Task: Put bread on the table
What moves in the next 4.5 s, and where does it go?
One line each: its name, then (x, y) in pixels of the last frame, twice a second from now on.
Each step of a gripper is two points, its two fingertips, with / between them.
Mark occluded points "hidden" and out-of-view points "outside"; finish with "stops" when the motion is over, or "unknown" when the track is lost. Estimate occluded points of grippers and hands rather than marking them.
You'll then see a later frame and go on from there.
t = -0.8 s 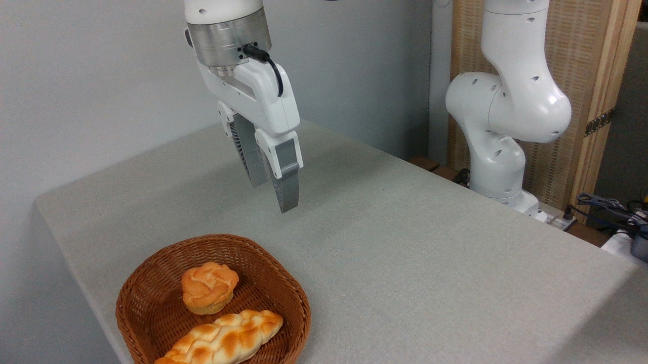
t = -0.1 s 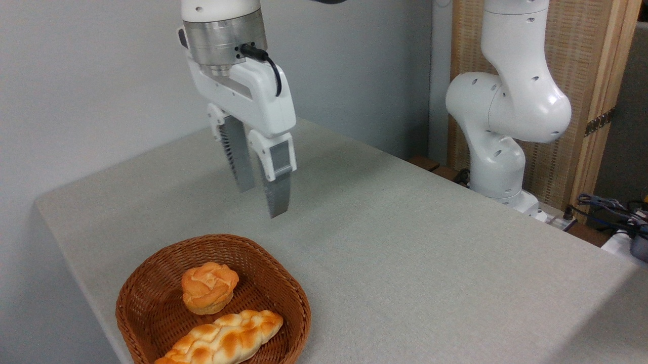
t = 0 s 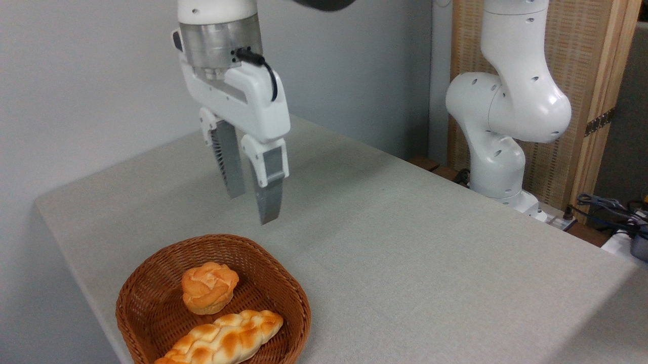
round knotted bread roll: (210, 288) (210, 288) (210, 288) (210, 289) (210, 286) (218, 269) (259, 258) (300, 247) (308, 245) (308, 246)
robot gripper: (238, 196)/(270, 220) (208, 257)/(235, 287) (205, 272)/(229, 299) (207, 274)/(224, 294) (208, 272)/(220, 285) (215, 253)/(227, 264) (256, 243)/(267, 252) (297, 233)/(307, 241) (279, 199)/(298, 221) (246, 176)/(278, 199)

